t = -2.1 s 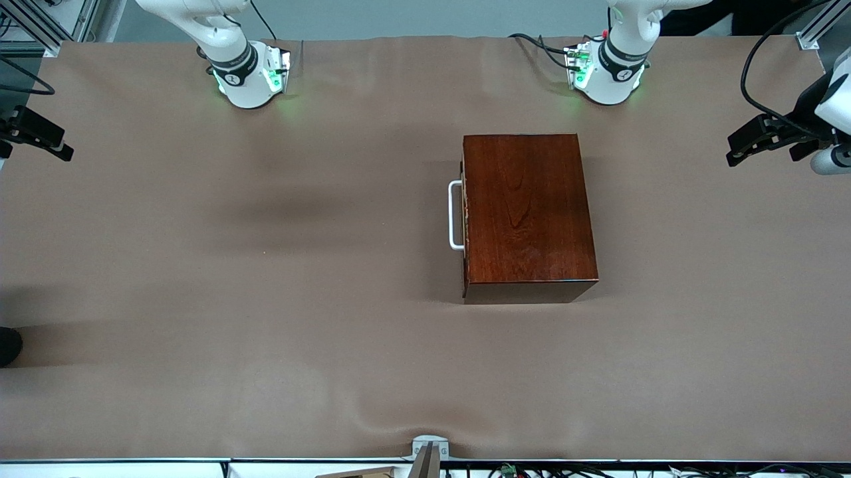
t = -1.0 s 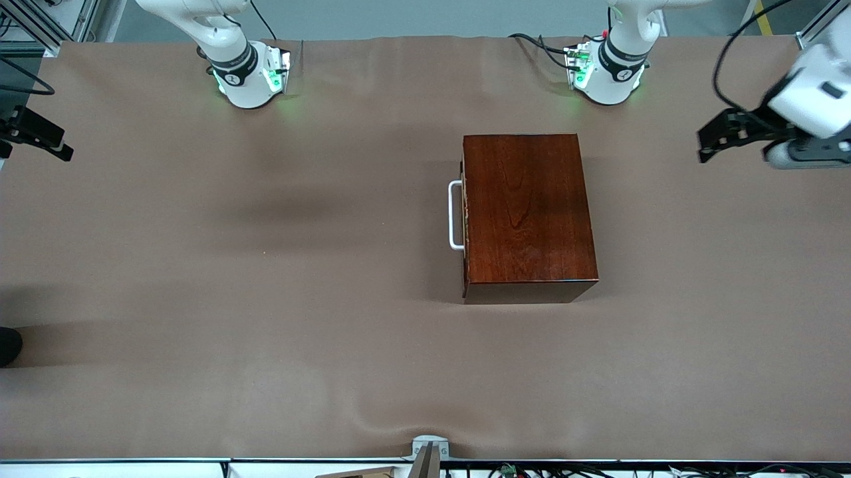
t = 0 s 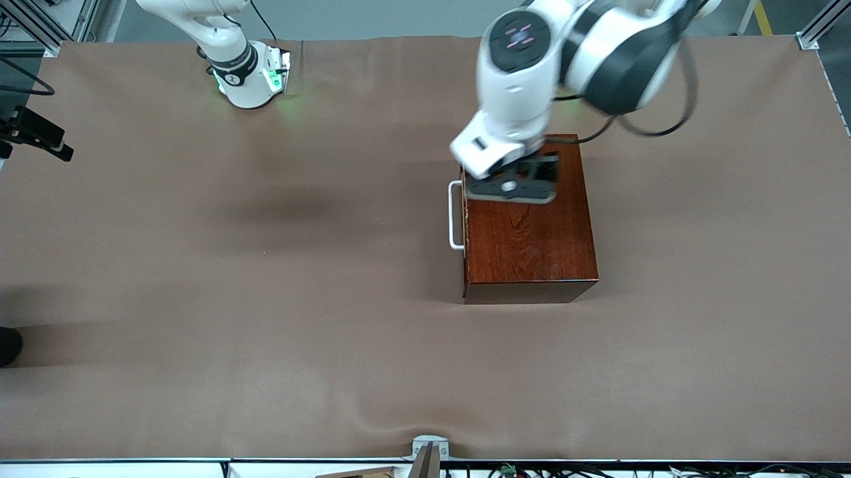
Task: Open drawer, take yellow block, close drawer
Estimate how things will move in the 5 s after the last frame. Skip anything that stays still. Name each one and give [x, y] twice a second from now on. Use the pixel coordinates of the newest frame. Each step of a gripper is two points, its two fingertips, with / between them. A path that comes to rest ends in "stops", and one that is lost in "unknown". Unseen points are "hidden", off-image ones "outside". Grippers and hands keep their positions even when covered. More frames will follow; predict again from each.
wooden drawer with white handle: [519, 216] [519, 216] [519, 216] [519, 216] [519, 216] [519, 216] [519, 216] [515, 216] [511, 216] [505, 216] [496, 216]
robot's left gripper: [483, 184]/[531, 187] [437, 207]/[479, 208] [418, 215]/[457, 213] [419, 218]/[455, 214] [420, 220]/[455, 214] [419, 221]/[455, 214] [418, 223]/[452, 217] [413, 228]/[448, 221] [410, 227]/[445, 220] [404, 226]/[439, 219] [394, 223]/[430, 216]

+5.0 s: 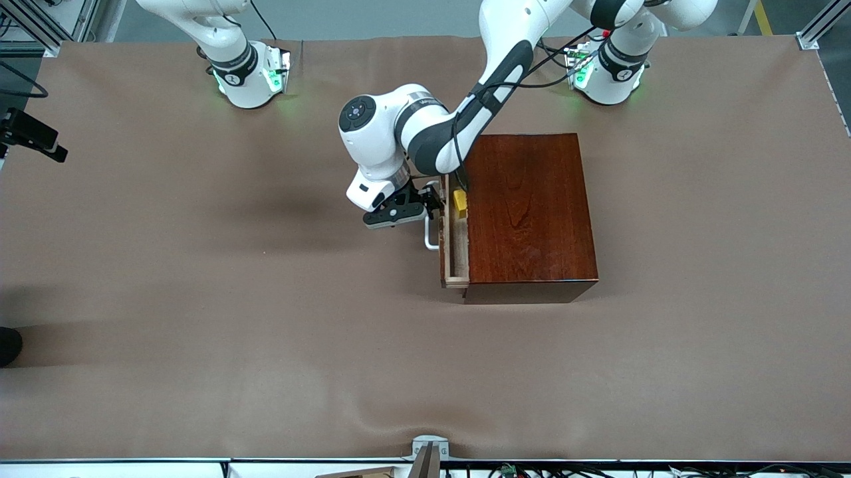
wooden drawer with white handle: [496, 216] [492, 216] [485, 216] [476, 216] [468, 216] stops
yellow block: [465, 203] [462, 203] [455, 203] [447, 202] [439, 202] stops
robot's left gripper: [394, 223]/[430, 216] [389, 221]/[425, 214] [381, 221]/[417, 215] [372, 220]/[409, 214] [364, 219]/[401, 214] [360, 220]/[397, 214] [369, 217]/[409, 208] [499, 217]/[550, 200] [673, 223]/[733, 213] [728, 192]/[790, 188] [741, 170]/[802, 166]
robot's right gripper: [6, 153]/[63, 157] [7, 154]/[64, 158] [7, 154]/[64, 158] [7, 154]/[64, 158] [7, 154]/[64, 158] [7, 154]/[64, 158] [8, 154]/[64, 158] [11, 159]/[68, 163] [26, 184]/[81, 188] [33, 187]/[82, 196] [74, 193]/[117, 209]

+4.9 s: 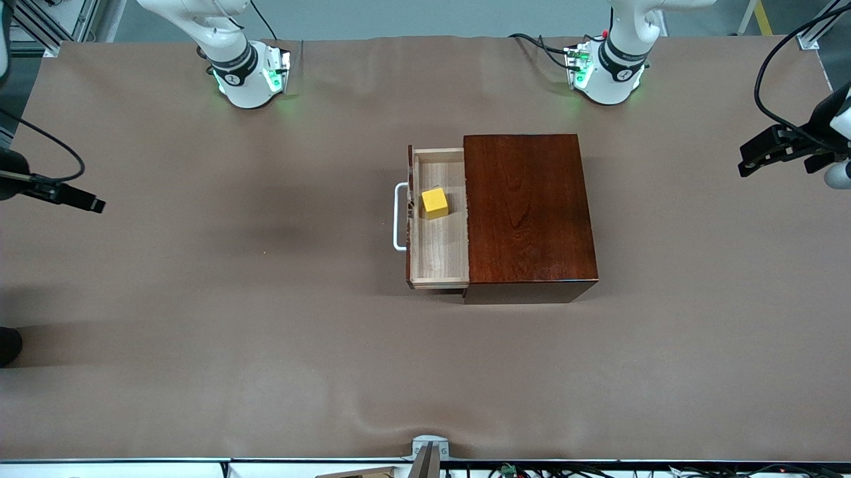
robot's left gripper: [743, 172]/[805, 168] [738, 166]/[798, 162] [726, 157]/[785, 155] [723, 156]/[782, 154] [722, 157]/[781, 155] [722, 158]/[781, 155] stops
robot's right gripper: [57, 194]/[101, 207] [130, 187]/[170, 210] [197, 170]/[229, 202] [252, 166]/[278, 202] [329, 169]/[345, 209] [386, 169]/[396, 209] [413, 173]/[422, 210] [422, 181]/[430, 217] [425, 180]/[433, 214] [430, 190]/[436, 210] [422, 194]/[427, 216]

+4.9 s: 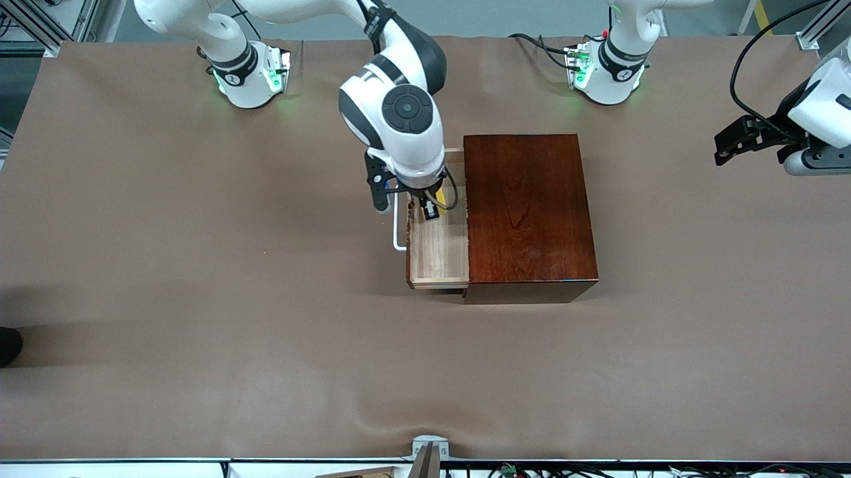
yellow block: [432, 200] [418, 208] [379, 215] [323, 224] [265, 229] [201, 232] [143, 242] [131, 253] [139, 266] [154, 275] [163, 274]
robot's left gripper: [719, 161]/[777, 159] [690, 159]/[748, 159] [614, 170]/[668, 166] [528, 194]/[577, 185] [455, 204]/[498, 188] [396, 221]/[432, 199] [351, 226]/[379, 203] [351, 233]/[373, 208] [363, 238]/[383, 211] [374, 239]/[392, 210] [386, 241]/[403, 211]
robot's right gripper: [425, 192]/[430, 213] [409, 200]/[414, 224] [366, 206]/[372, 231] [314, 215]/[321, 240] [258, 219]/[268, 244] [181, 225]/[198, 246] [124, 237]/[145, 253] [113, 255]/[136, 265] [120, 275]/[143, 280] [139, 278]/[161, 281] [146, 277]/[167, 278]

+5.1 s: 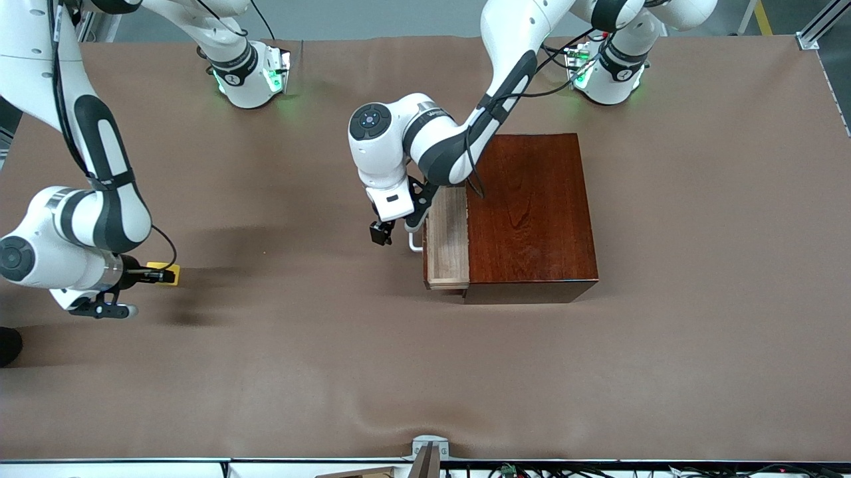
wooden drawer with white handle: [480, 216] [495, 216] [509, 216] [516, 216] stops
robot's left gripper: [388, 241]/[405, 211] [404, 241]/[419, 210] [420, 243]/[434, 211] [429, 245]/[442, 212] [434, 246]/[446, 212] [432, 245]/[444, 211] [440, 235]/[456, 197] [521, 244]/[550, 206] [593, 233]/[633, 203] [670, 204]/[720, 186] [707, 178]/[765, 172]
robot's right gripper: [148, 276]/[169, 278] [157, 273]/[178, 275] [163, 272]/[183, 273] [151, 274]/[185, 274] [119, 277]/[157, 274] [81, 277]/[125, 273] [57, 253]/[106, 246] [26, 228]/[83, 218] [3, 191]/[63, 182] [10, 183]/[69, 175] [10, 182]/[69, 173]

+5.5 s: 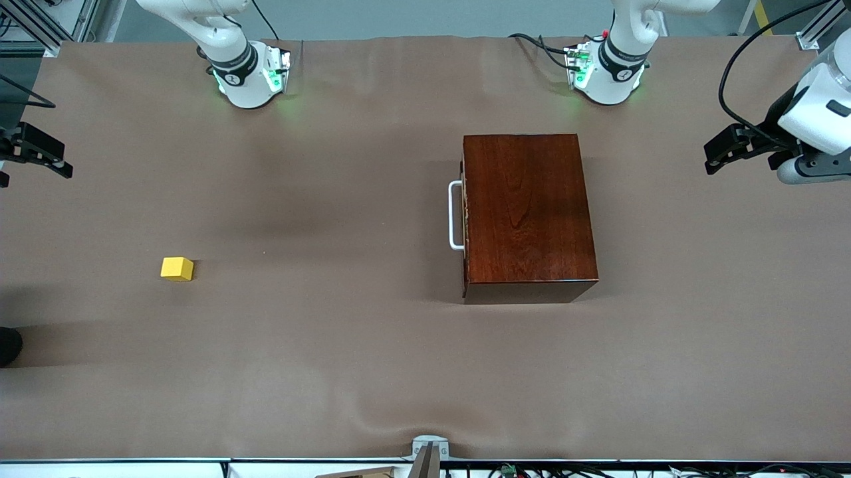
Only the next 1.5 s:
robot's left gripper: [710, 170]/[769, 165] [716, 167]/[775, 164] [725, 160]/[785, 158] [725, 155]/[786, 154]

